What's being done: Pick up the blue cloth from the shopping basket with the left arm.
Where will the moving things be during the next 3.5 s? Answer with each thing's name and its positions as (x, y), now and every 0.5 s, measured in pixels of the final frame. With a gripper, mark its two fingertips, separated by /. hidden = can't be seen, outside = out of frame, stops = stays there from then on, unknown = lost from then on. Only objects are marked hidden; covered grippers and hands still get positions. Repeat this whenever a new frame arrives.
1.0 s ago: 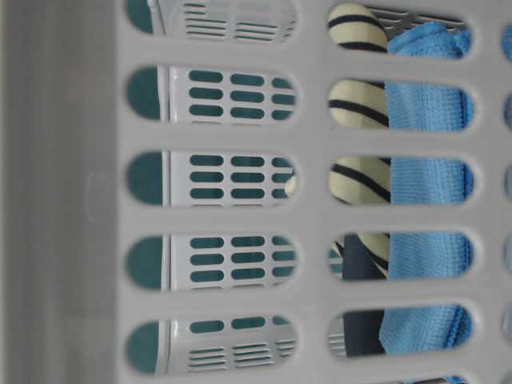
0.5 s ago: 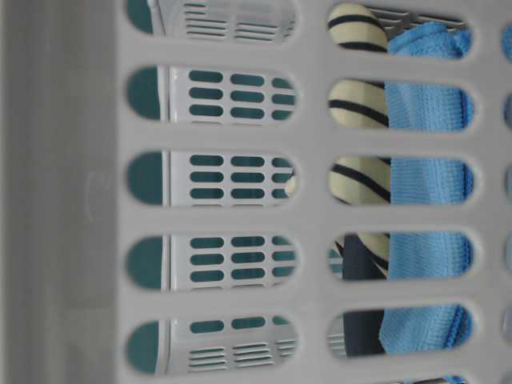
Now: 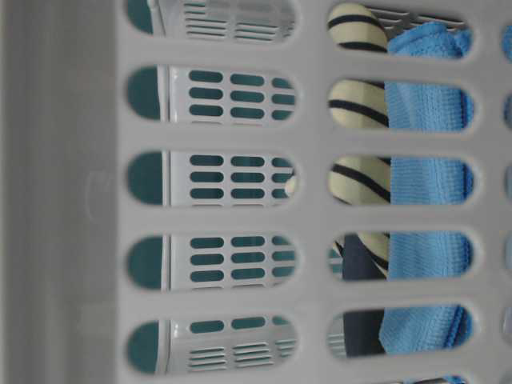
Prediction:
blue cloth: (444, 204) (444, 204) (447, 206) (450, 208) (302, 195) (152, 183) hidden hidden
black robot gripper: outside (282, 222)/(260, 214) (389, 218)/(366, 214) (499, 214)/(475, 213) (320, 206)/(304, 203) (139, 198)/(130, 194) outside outside

